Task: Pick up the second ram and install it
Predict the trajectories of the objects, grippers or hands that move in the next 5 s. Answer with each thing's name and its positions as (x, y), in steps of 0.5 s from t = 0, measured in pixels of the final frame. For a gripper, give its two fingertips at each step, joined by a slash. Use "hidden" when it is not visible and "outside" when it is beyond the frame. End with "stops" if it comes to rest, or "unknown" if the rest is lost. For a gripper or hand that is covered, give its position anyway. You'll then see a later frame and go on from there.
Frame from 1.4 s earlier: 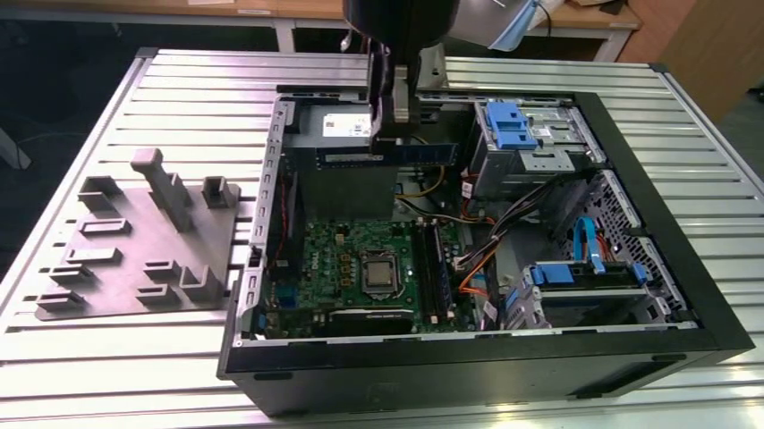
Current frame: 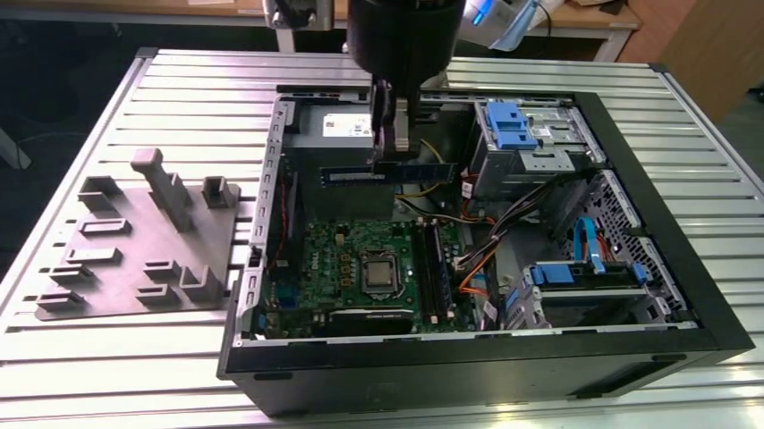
dark blue RAM stick: (388, 175) (388, 181) (388, 187) (388, 193) (389, 199) (388, 205) (387, 210) stops
gripper: (383, 176)/(383, 177) (384, 182)/(384, 183) (384, 188)/(384, 189) (384, 194)/(384, 195) (384, 200)/(384, 201) (384, 205)/(384, 206) (384, 211)/(384, 212) stops

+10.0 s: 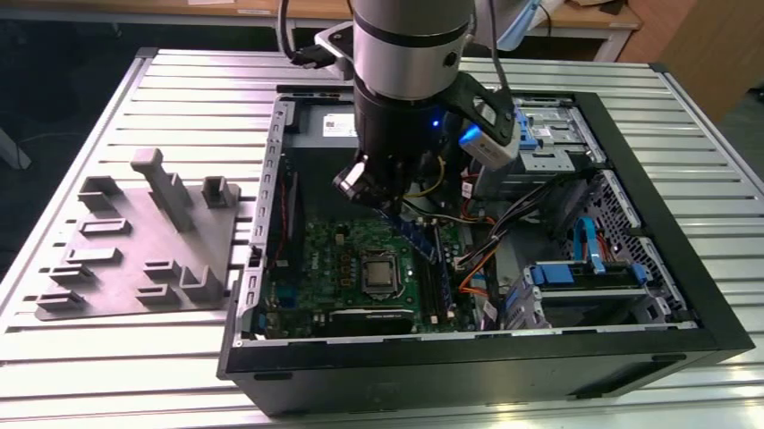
dark blue RAM stick: (393, 216) (393, 216) (393, 216) (394, 217) (394, 217) (395, 218) (395, 218) (395, 219) (397, 220) (407, 221) (416, 222)
gripper: (391, 216)/(390, 216) (392, 216)/(391, 217) (393, 217)/(392, 218) (394, 218)/(392, 218) (394, 219)/(393, 219) (395, 219)/(394, 219) (396, 220)/(394, 220) (396, 221)/(395, 221) (397, 221)/(396, 221) (407, 221)/(406, 221) (418, 222)/(416, 222)

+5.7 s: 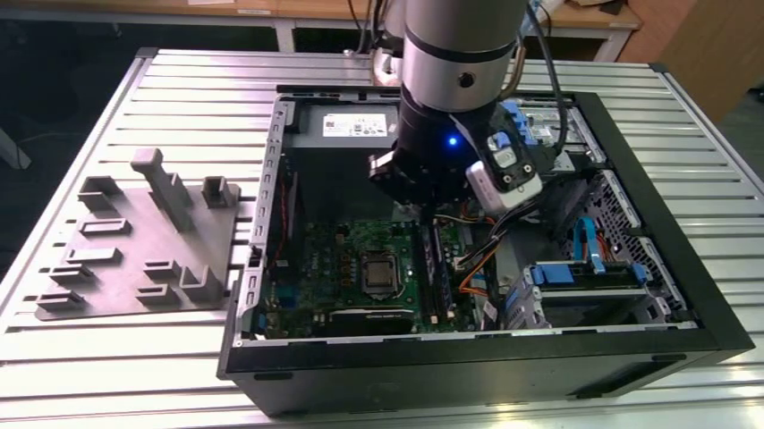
dark blue RAM stick: (430, 224) (429, 227) (429, 231) (428, 234) (428, 237) (427, 240) (429, 242) (432, 245) (434, 248) stops
gripper: (427, 223)/(426, 223) (428, 227)/(426, 227) (427, 231)/(425, 231) (427, 232)/(425, 232) (426, 235)/(425, 235) (425, 239)/(424, 239) (425, 241)/(424, 241) (429, 243)/(428, 243) (431, 246)/(430, 246) (432, 251)/(431, 251) (432, 253)/(431, 253)

